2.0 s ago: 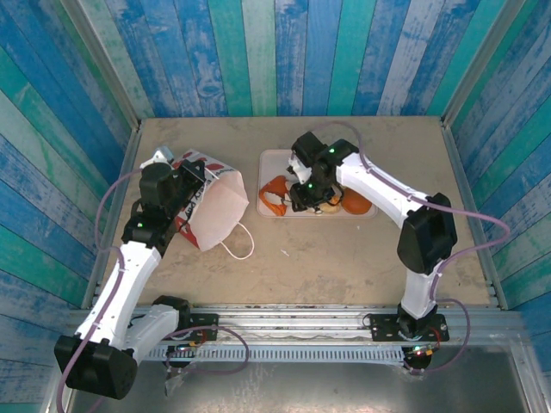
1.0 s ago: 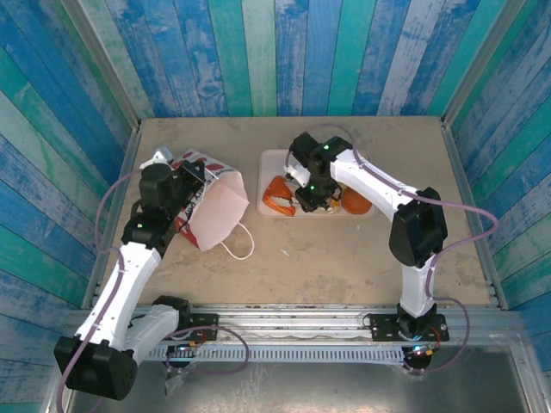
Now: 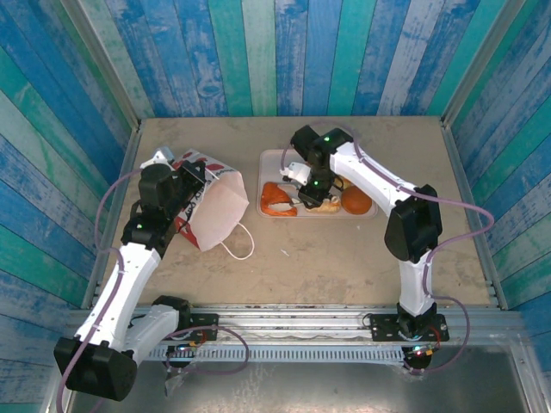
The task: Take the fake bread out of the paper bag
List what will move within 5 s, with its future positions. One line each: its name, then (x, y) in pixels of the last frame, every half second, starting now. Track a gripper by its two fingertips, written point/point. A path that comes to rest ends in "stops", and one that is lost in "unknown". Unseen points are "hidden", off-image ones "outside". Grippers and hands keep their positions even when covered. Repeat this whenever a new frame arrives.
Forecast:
white-tipped tongs: (298, 198) (298, 197) (300, 195) (308, 181) (296, 177) (272, 197) (254, 212) (244, 216) (238, 208) (231, 198) (222, 191)
robot's left gripper: (203, 163)/(203, 163) (203, 163)/(203, 163) (204, 163)/(204, 163) (204, 163)/(204, 163) (204, 159)/(204, 159) (207, 158)/(207, 158) (207, 157)/(207, 157) (207, 157)/(207, 157) (209, 157)/(209, 157) stops
robot's right gripper: (308, 207)/(314, 196) (307, 205)/(314, 193) (310, 204)/(317, 192) (315, 195)/(324, 183) (313, 189)/(324, 178) (279, 216)/(286, 210) (263, 226)/(271, 219) (252, 229)/(261, 222) (246, 219)/(257, 213) (233, 213)/(245, 209) (227, 202)/(239, 199)

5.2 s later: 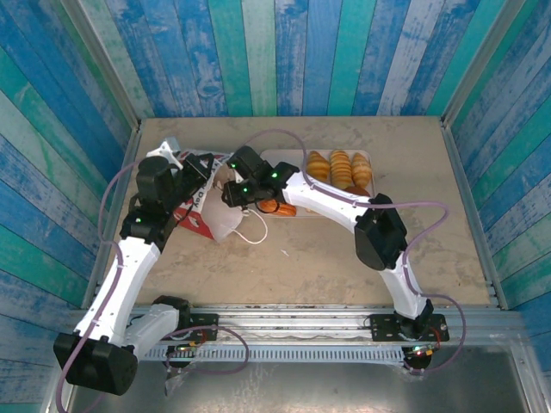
red and white paper bag: (203, 194) (203, 193) (203, 192) (202, 190) (202, 194) (202, 205) (203, 208) (205, 210) (200, 208) (195, 205) (192, 208)
white-tipped tongs: (219, 188) (216, 187) (217, 186) (215, 183) (216, 188) (225, 209) (236, 220) (244, 225) (244, 225) (243, 224) (239, 226)
oval bread loaf: hidden hidden hidden hidden hidden (195, 201) (197, 204) (204, 214) hidden hidden hidden
robot's left gripper: (213, 156)/(213, 156) (213, 156)/(213, 156) (213, 156)/(213, 156) (214, 156)/(214, 156) (212, 157)/(212, 157) (206, 159)/(206, 159) (205, 159)/(205, 159) (209, 160)/(209, 160) (215, 164)/(215, 164) (216, 167)/(216, 167) (218, 177)/(218, 177)
robot's right gripper: (224, 199)/(236, 196) (221, 199)/(233, 195) (223, 197)/(235, 193) (220, 195)/(230, 192) (224, 198)/(231, 195) (233, 213)/(237, 206) (248, 224)/(251, 217) (264, 234)/(266, 224) (271, 244)/(274, 232) (261, 236)/(269, 226) (253, 238)/(261, 230)

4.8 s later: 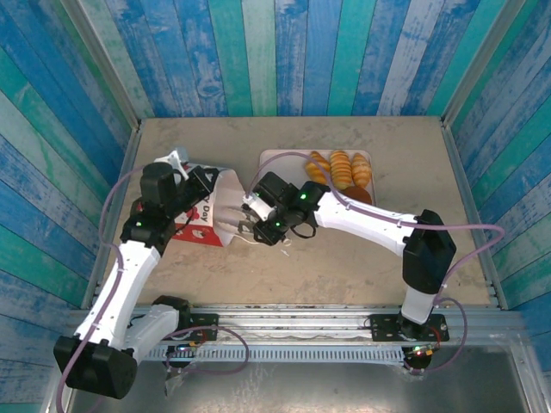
red and white paper bag: (192, 205) (192, 212) (191, 213) (191, 212) (191, 207) (203, 198) stops
white-tipped tongs: (241, 225) (237, 227) (221, 226) (214, 225) (216, 223) (232, 213) (236, 216) (232, 215) (226, 220) stops
oval bread loaf: hidden (198, 223) (196, 224) (195, 222) hidden (213, 211) (217, 214) (209, 216) stops
robot's left gripper: (218, 171)/(218, 171) (216, 181)/(216, 181) (215, 183)/(215, 183) (215, 182)/(215, 182) stops
robot's right gripper: (257, 239)/(265, 230) (250, 242)/(258, 234) (234, 242)/(245, 235) (225, 242)/(237, 235) (230, 241)/(238, 236) (245, 227)/(254, 221) (249, 233)/(261, 224) (241, 230)/(253, 222) (237, 237)/(250, 227) stops

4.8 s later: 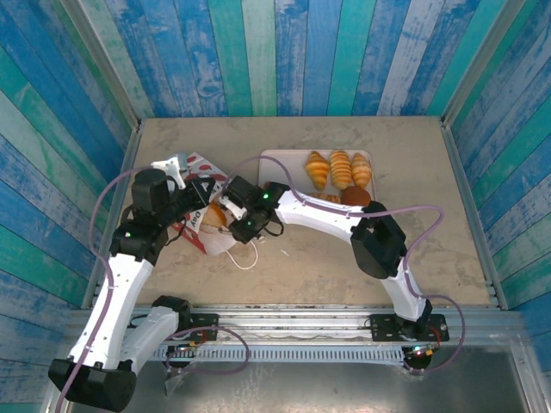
white-tipped tongs: (224, 220) (233, 216) (250, 224) (269, 213) (289, 203) (308, 193) (333, 169) (322, 171) (311, 173) (307, 174) (305, 174)
oval bread loaf: (208, 214) (210, 210) (220, 220) (240, 205) (261, 189) (281, 174) (311, 149) (301, 159) (291, 168) (289, 171) (288, 172)
robot's left gripper: (214, 180)/(214, 180) (206, 177)/(206, 177) (205, 175)/(205, 175) (205, 174)/(205, 174) (204, 171)/(204, 171) (202, 171)/(202, 171) (204, 171)/(204, 171) (207, 173)/(207, 173) stops
robot's right gripper: (236, 238)/(246, 228) (244, 233)/(254, 222) (263, 241)/(271, 229) (281, 239)/(287, 226) (302, 230)/(309, 217) (322, 208)/(332, 197) (338, 185)/(350, 179) (318, 182)/(329, 178) (316, 187)/(326, 181) (312, 185)/(325, 177) (312, 185)/(322, 177)

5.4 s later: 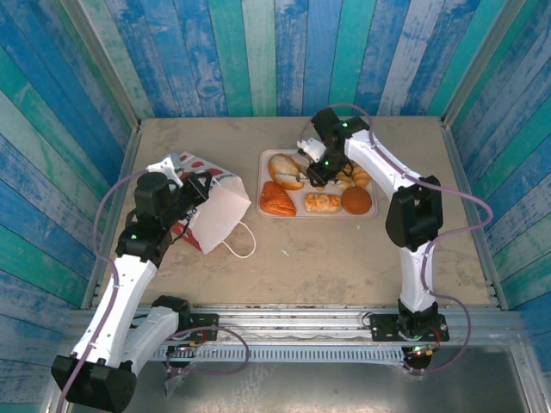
white-tipped tongs: (305, 173) (310, 166) (364, 150) (406, 176) (407, 187) (403, 195) stops
robot's left gripper: (211, 174)/(211, 174) (211, 175)/(211, 175) (211, 174)/(211, 174) (211, 173)/(211, 173) (211, 173)/(211, 173) (210, 172)/(210, 172) (210, 171)/(210, 171) (209, 169)/(209, 169) (207, 164)/(207, 164) stops
robot's right gripper: (313, 185)/(323, 175) (316, 181)/(327, 171) (362, 161)/(378, 155) (403, 190)/(419, 194) (395, 197)/(411, 201) (391, 207)/(409, 211) (391, 207)/(412, 212) (393, 169)/(414, 176) (300, 187)/(312, 188) (262, 229)/(275, 228) (257, 230)/(260, 230)

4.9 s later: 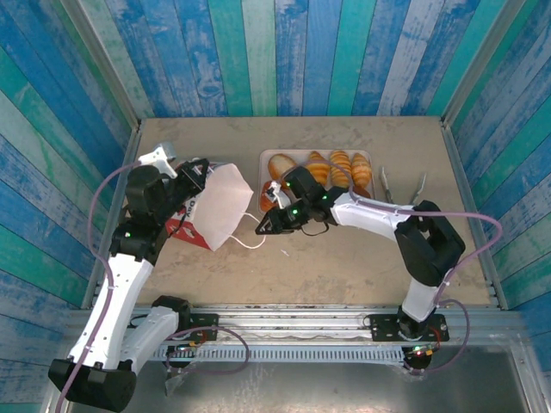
red and white paper bag: (203, 202) (207, 189) (210, 175) (214, 165) (218, 162) (220, 160) (220, 160) (220, 160) (220, 157) stops
robot's left gripper: (207, 161)/(207, 161) (204, 146)/(204, 146) (195, 120)/(195, 120) (198, 103)/(198, 103) (195, 102)/(207, 93) (174, 106)/(199, 92) (151, 158)/(179, 144) (158, 202)/(186, 192) (166, 195)/(194, 189) (171, 190)/(199, 186) (169, 189)/(197, 184)
robot's right gripper: (257, 232)/(263, 232) (253, 202)/(253, 202) (252, 168)/(252, 168) (251, 145)/(251, 145) (253, 140)/(263, 141) (277, 117)/(303, 108) (363, 145)/(402, 139) (391, 190)/(424, 191) (375, 188)/(406, 186) (370, 189)/(400, 186) (371, 188)/(401, 185)

